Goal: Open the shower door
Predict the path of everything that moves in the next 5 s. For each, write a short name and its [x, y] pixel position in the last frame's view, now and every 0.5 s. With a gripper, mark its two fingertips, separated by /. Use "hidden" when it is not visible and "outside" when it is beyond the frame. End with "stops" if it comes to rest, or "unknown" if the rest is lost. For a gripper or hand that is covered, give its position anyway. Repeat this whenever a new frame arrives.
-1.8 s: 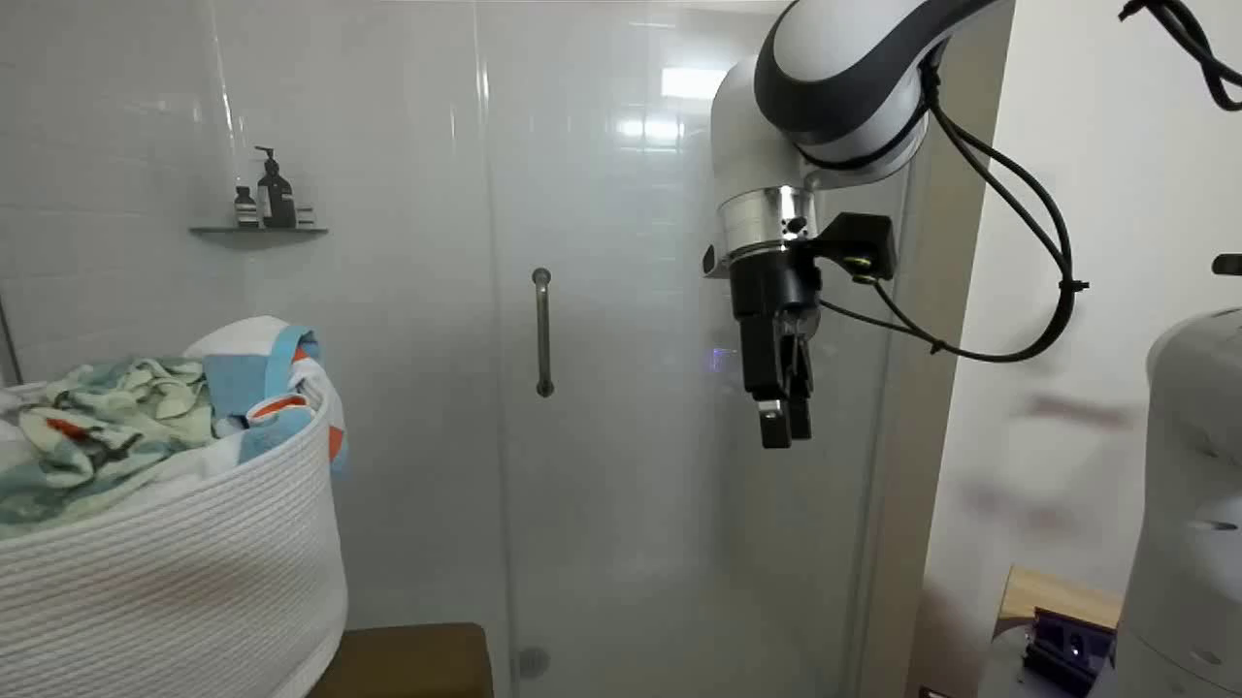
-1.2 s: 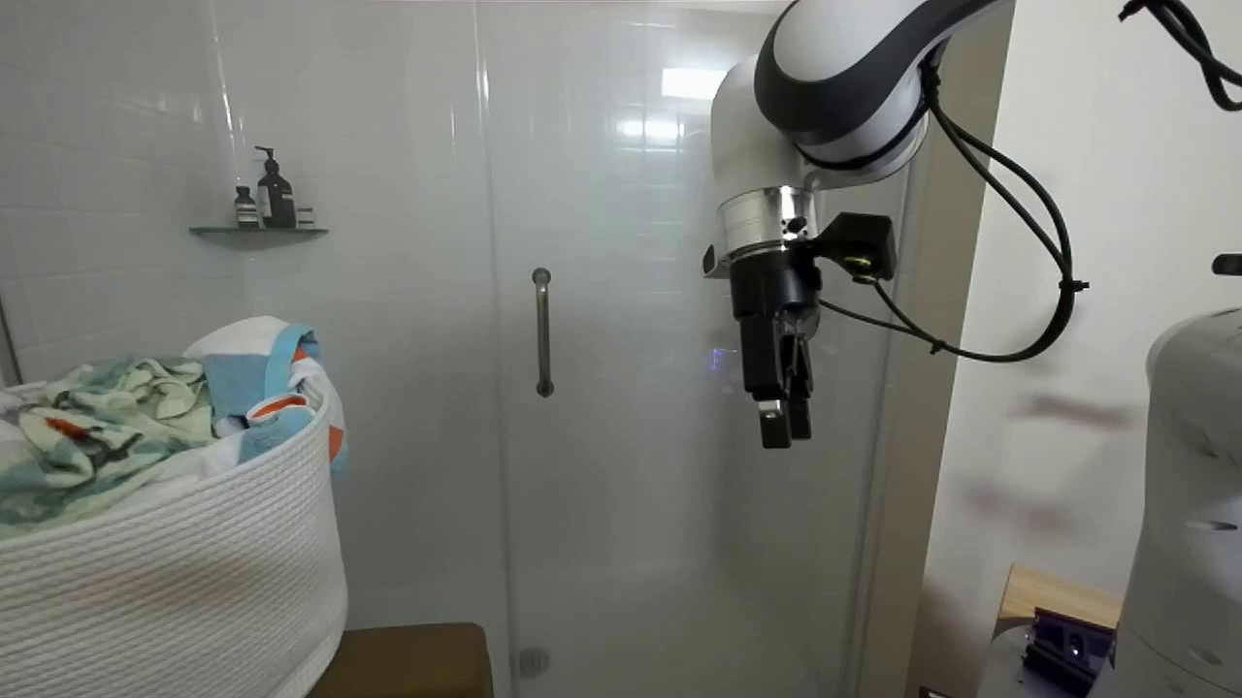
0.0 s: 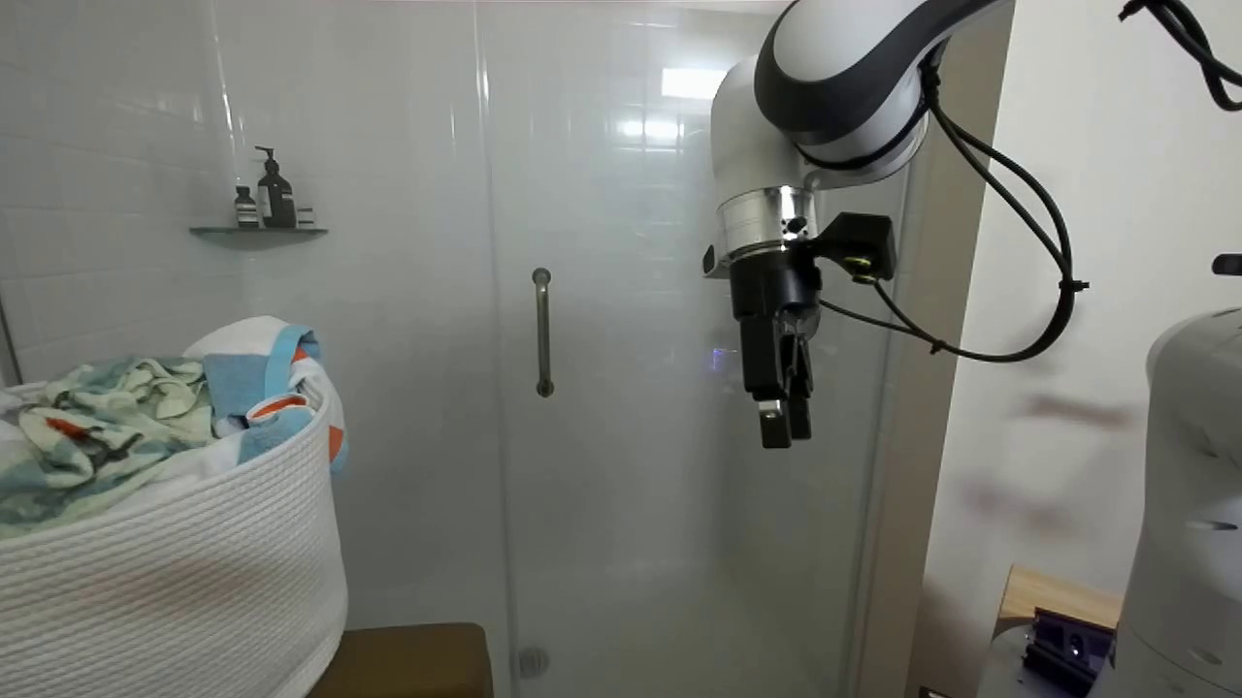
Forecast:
gripper: [800, 440]/[778, 449] [800, 440]/[778, 449] [800, 440]/[778, 449] [800, 440]/[778, 449] [800, 440]/[778, 449] [787, 435]/[763, 445] [777, 431]/[753, 441] [780, 420]/[757, 427] [763, 359]/[736, 353] [720, 322]/[692, 317] [670, 300]/[642, 301]

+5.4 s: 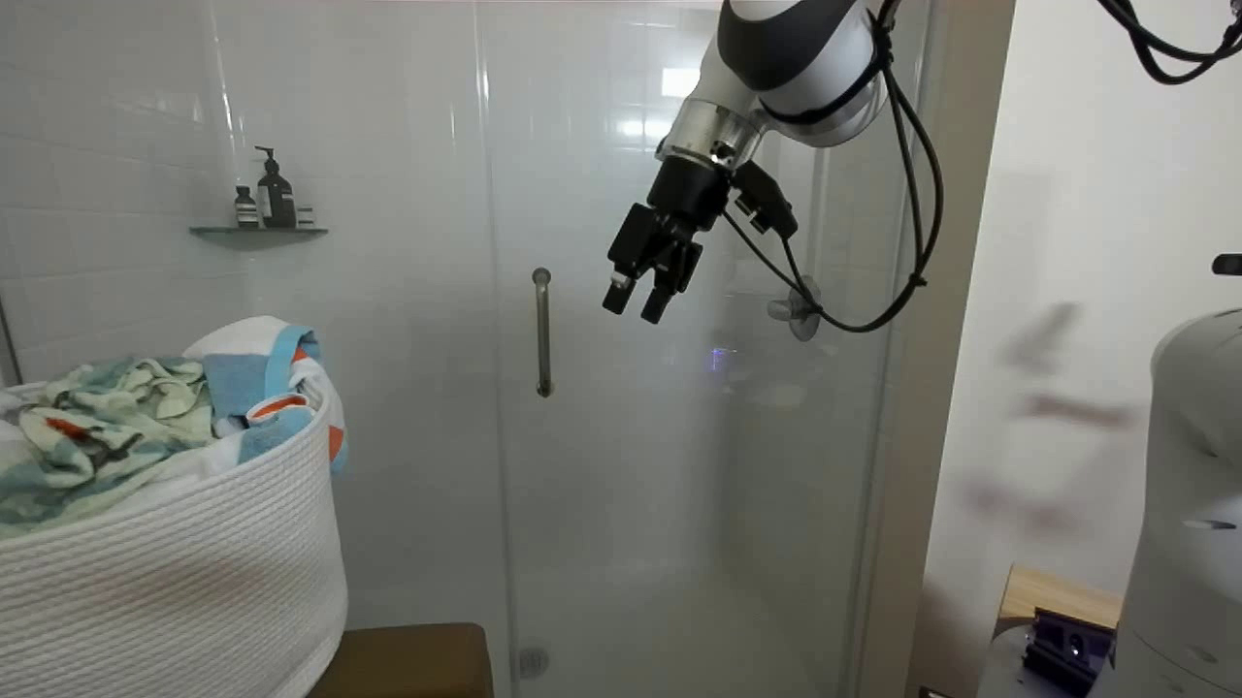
gripper: [648, 322]/[613, 313] [640, 339]/[597, 323] [623, 319]/[574, 298] [612, 300]/[564, 289] [614, 282]/[573, 291] [631, 307]/[594, 325] [642, 316]/[606, 335] [642, 317]/[606, 336] [647, 310]/[611, 327] [658, 297]/[620, 309] [633, 310]/[598, 324]

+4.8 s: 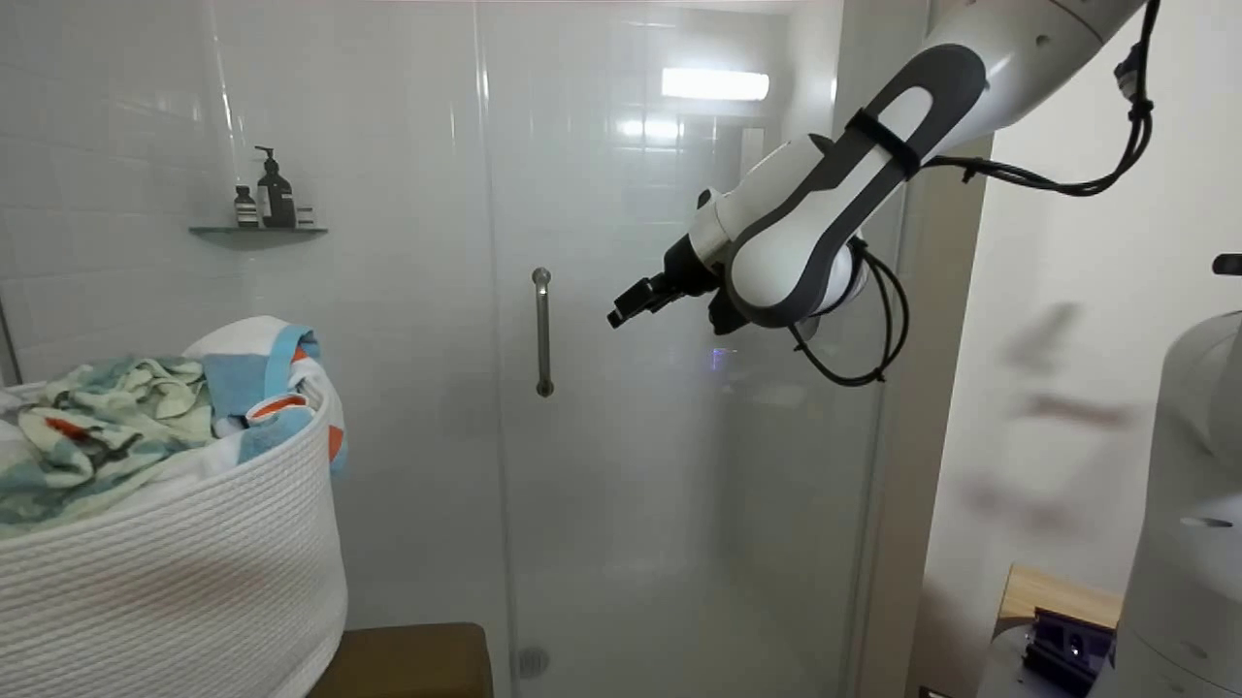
gripper: [648, 310]/[612, 322] [603, 309]/[568, 323] [602, 281]/[567, 293] [603, 274]/[567, 285] [595, 277]/[560, 289] [594, 277]/[560, 291] [616, 295]/[585, 312] [619, 303]/[589, 321] [620, 309]/[590, 324] [613, 312]/[583, 325] [597, 305]/[567, 319]

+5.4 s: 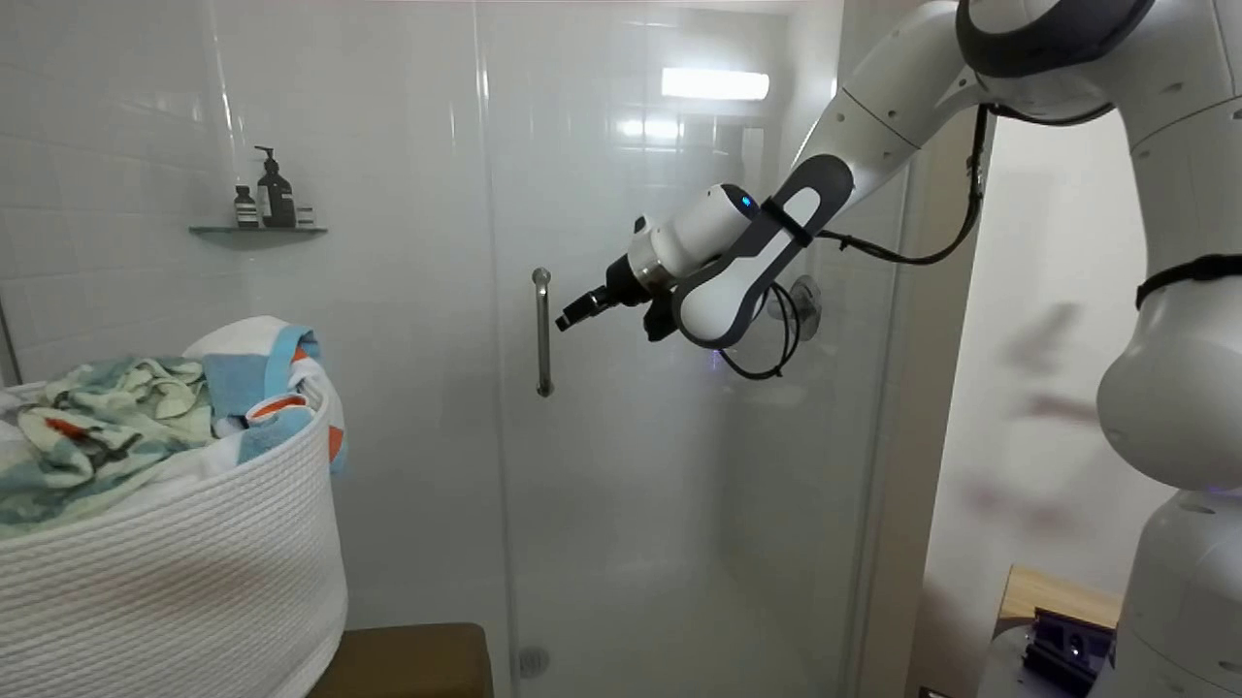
gripper: [590, 312]/[560, 325] [584, 330]/[554, 343] [573, 336]/[543, 348] [566, 332]/[536, 344] [553, 324]/[522, 335] [539, 332]/[508, 343] [538, 333]/[508, 343] [537, 334]/[506, 343] [539, 334]/[510, 340] [539, 335]/[518, 341] [542, 341]/[529, 348]

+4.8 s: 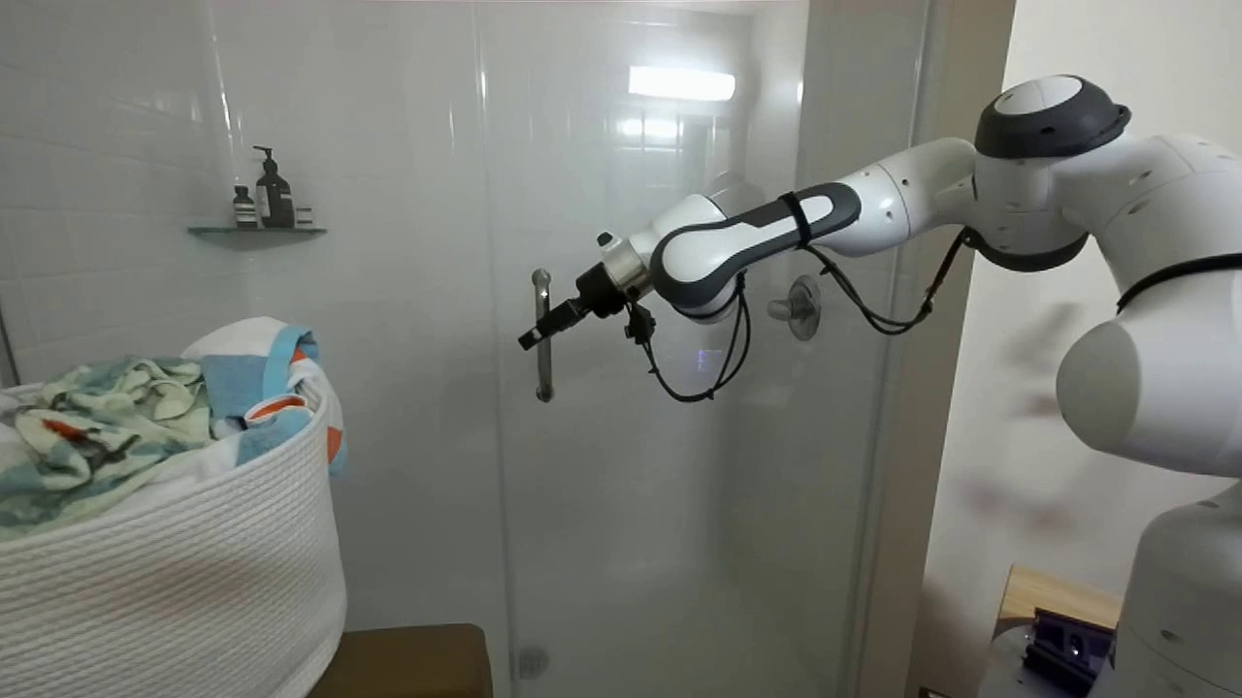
gripper: [540, 337]/[524, 344] [549, 348]/[542, 356] [557, 366]/[557, 375] [588, 363]/[599, 372] [624, 345]/[645, 353] [644, 338]/[669, 343] [656, 333]/[682, 336] stops

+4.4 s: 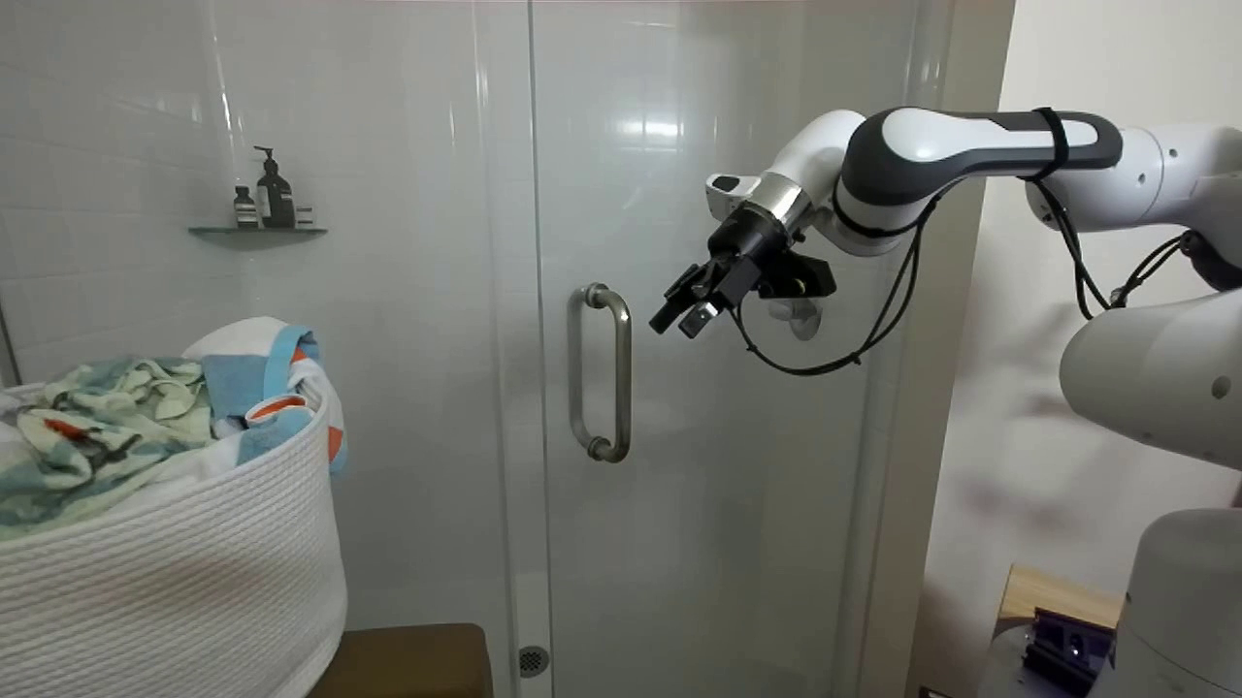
gripper: [657, 331]/[684, 333] [657, 331]/[683, 333] [658, 331]/[683, 334] [658, 333]/[686, 336] [652, 332]/[682, 336] [656, 331]/[689, 335] [663, 321]/[701, 324] [672, 295]/[713, 300] [666, 275]/[707, 292] [648, 268]/[690, 293] [629, 251]/[674, 283]

